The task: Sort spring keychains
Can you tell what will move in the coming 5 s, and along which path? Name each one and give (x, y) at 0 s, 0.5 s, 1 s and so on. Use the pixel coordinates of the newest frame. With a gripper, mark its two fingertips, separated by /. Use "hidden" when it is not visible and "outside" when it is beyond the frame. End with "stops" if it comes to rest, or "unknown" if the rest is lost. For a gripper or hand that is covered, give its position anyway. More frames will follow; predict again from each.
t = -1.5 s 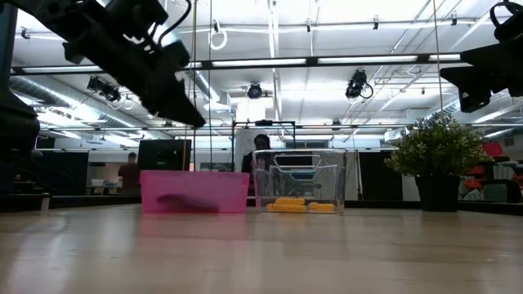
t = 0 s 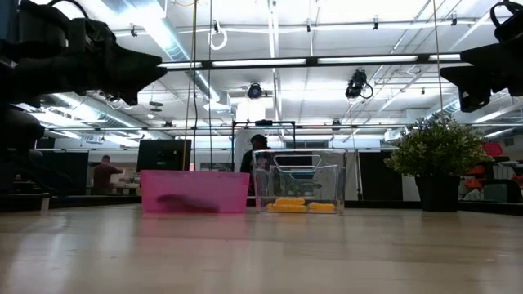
robot's left gripper: (164, 68)/(159, 58) (162, 68)/(157, 59) (162, 86)/(158, 79) (163, 99)/(158, 89) stops

